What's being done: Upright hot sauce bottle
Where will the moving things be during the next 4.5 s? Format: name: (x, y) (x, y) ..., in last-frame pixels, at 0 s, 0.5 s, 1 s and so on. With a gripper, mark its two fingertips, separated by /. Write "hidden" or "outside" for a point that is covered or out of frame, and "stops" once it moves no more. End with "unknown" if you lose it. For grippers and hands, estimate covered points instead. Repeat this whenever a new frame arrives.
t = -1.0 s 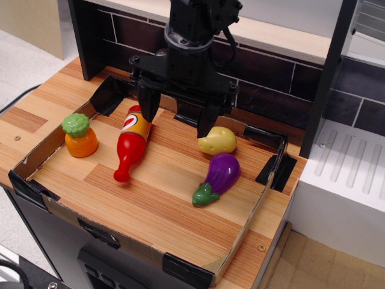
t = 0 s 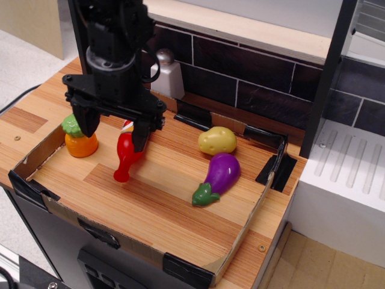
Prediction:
red hot sauce bottle: (132, 141) (133, 141) (134, 141) (134, 143) (127, 142) (117, 135) (109, 153) (102, 185) (105, 197) (111, 186)
black robot gripper: (88, 135)/(138, 151) (88, 160)/(137, 172) (98, 176)/(139, 184) (110, 186)/(135, 190) (104, 184)/(126, 188) (90, 166)/(116, 171) (79, 160)/(107, 165) (73, 176)/(101, 182) (82, 185)/(109, 188) (87, 169)/(123, 170)

